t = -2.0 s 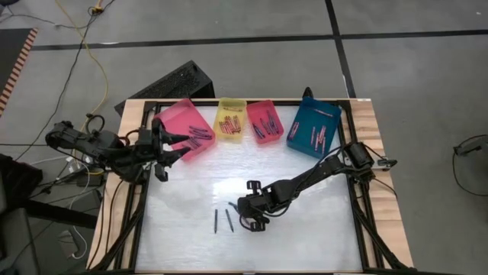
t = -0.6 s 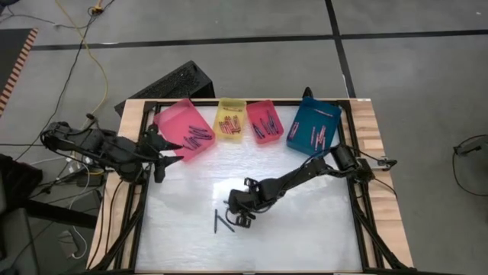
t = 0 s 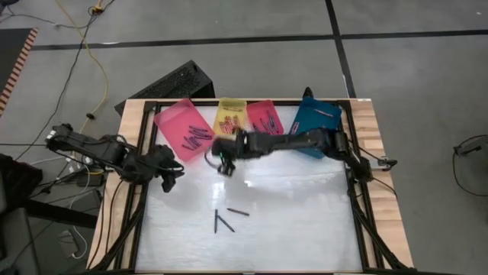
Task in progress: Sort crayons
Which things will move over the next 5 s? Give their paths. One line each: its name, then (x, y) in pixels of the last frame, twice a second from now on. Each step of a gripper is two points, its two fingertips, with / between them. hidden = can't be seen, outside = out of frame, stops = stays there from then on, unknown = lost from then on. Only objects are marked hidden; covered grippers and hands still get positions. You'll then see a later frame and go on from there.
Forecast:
robot's left gripper: (182, 167)/(185, 173) (202, 163)/(203, 169) (188, 136)/(187, 146) (196, 150)/(197, 160) (205, 171)/(205, 179) (212, 156)/(209, 166) (203, 138)/(203, 149) (191, 147)/(194, 156) (211, 156)/(212, 166) (217, 141)/(218, 153) (217, 140)/(217, 152)
robot's right gripper: (224, 152)/(224, 152) (252, 111)/(252, 111) (267, 122)/(268, 122) (264, 124)/(268, 121) (243, 161)/(245, 155) (242, 206)/(244, 200) (236, 214)/(237, 208) (229, 203)/(228, 197) (234, 214)/(235, 208) (237, 223)/(238, 218) (240, 218)/(241, 212)

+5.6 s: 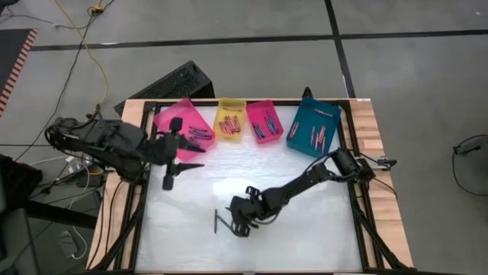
purple crayon: (236, 211) (234, 206) hidden hidden hidden (199, 132) (199, 133) (200, 134) hidden hidden (200, 134)
robot's left gripper: (207, 150)/(206, 162) (199, 157)/(198, 170) (180, 141)/(181, 152) (184, 158)/(186, 164) (188, 168)/(191, 173) (195, 165)/(195, 170) (189, 145)/(189, 153) (201, 135)/(202, 142) (222, 143)/(221, 148) (202, 167)/(198, 175) (184, 193)/(183, 202)
robot's right gripper: (237, 211)/(238, 206) (238, 202)/(238, 202) (220, 178)/(220, 178) (199, 136)/(199, 135) (197, 126)/(197, 126) (197, 133)/(199, 129) (200, 145)/(202, 140) (217, 190)/(219, 183) (236, 216)/(238, 209) (233, 214)/(234, 207) (221, 214)/(223, 207)

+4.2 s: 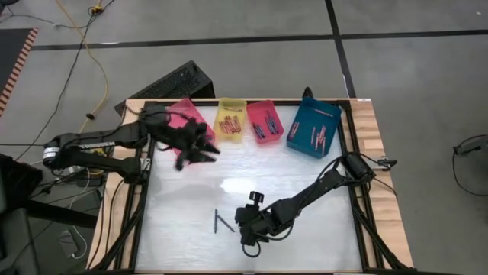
blue crayon: (216, 221) (216, 221) (216, 221) (216, 221) (216, 221) (216, 221) (216, 221) (216, 221) (215, 221) (212, 222) (205, 222)
robot's left gripper: (220, 150)/(217, 155) (191, 180)/(188, 188) (184, 196)/(184, 205) (194, 238)/(191, 247) (190, 230)/(188, 239) (184, 225)/(182, 234) (188, 223)/(186, 235) (192, 223)/(188, 233) (197, 220)/(193, 229) (199, 217)/(196, 225) (199, 214)/(197, 221)
robot's right gripper: (238, 218)/(239, 211) (229, 212)/(231, 206) (220, 223)/(221, 215) (230, 249)/(231, 242) (220, 241)/(222, 236) (219, 228)/(221, 223) (217, 222)/(221, 214) (224, 229)/(228, 219) (226, 231)/(228, 222) (229, 226)/(230, 224) (225, 222)/(226, 221)

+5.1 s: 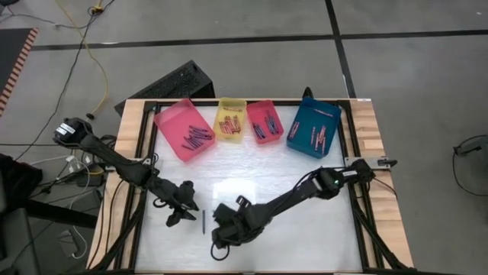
robot's left gripper: (199, 212)/(197, 220) (199, 211)/(197, 218) (199, 210)/(198, 217) (199, 206)/(198, 213) (202, 199)/(202, 205) (201, 190)/(202, 196) (203, 184)/(204, 189) (202, 187)/(203, 193) (205, 195)/(199, 204) (196, 217)/(188, 222) (202, 227)/(194, 231)
robot's right gripper: (223, 218)/(224, 217) (233, 169)/(233, 169) (245, 134)/(245, 134) (258, 108)/(258, 108) (259, 99)/(259, 99) (257, 116)/(258, 116) (263, 115)/(264, 115) (261, 119)/(265, 116) (261, 120)/(266, 116) (262, 152)/(265, 147) (273, 163)/(276, 157)

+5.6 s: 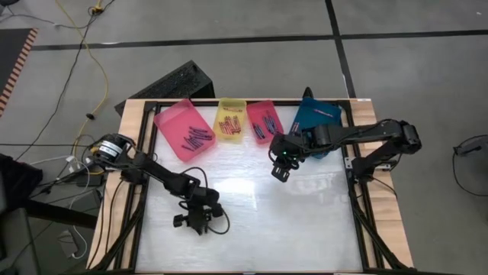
blue crayon: hidden hidden hidden (233, 186) (238, 178) (239, 175) (239, 175) (242, 175) (253, 179) stops
robot's left gripper: (207, 233)/(201, 235) (205, 233)/(204, 233) (219, 220)/(219, 220) (233, 188)/(233, 188) (238, 172)/(238, 172) (239, 169)/(239, 169) (239, 168)/(239, 168) (239, 168)/(239, 168) (239, 169)/(239, 169) (235, 171)/(235, 173) (249, 173)/(249, 184)
robot's right gripper: (273, 164)/(276, 158) (270, 167)/(273, 161) (263, 174)/(265, 167) (273, 175)/(277, 167) (266, 184)/(270, 176) (250, 179)/(258, 166) (236, 181)/(243, 168) (237, 172)/(241, 165) (242, 169)/(242, 169) (261, 171)/(261, 171) (268, 172)/(268, 172)

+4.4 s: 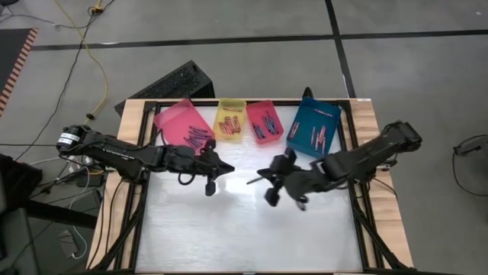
blue crayon: (257, 180) (256, 180) (256, 180) (256, 180) (255, 180) (254, 177) (253, 155) (239, 136) (232, 144) stops
robot's left gripper: (235, 168)/(235, 169) (247, 176)/(247, 186) (252, 174)/(253, 185) (253, 177)/(256, 187) (254, 181)/(254, 182) (249, 182)/(249, 182) (249, 158)/(249, 158) (233, 138)/(233, 138) (226, 145)/(226, 146) stops
robot's right gripper: (257, 171)/(257, 171) (267, 171)/(267, 171) (271, 172)/(271, 172) (272, 172)/(272, 172) (272, 172)/(272, 172) (275, 168)/(275, 168) (284, 169)/(284, 169) (273, 163)/(280, 155) (249, 160)/(254, 144) (234, 155)/(238, 138) (232, 150)/(234, 134)

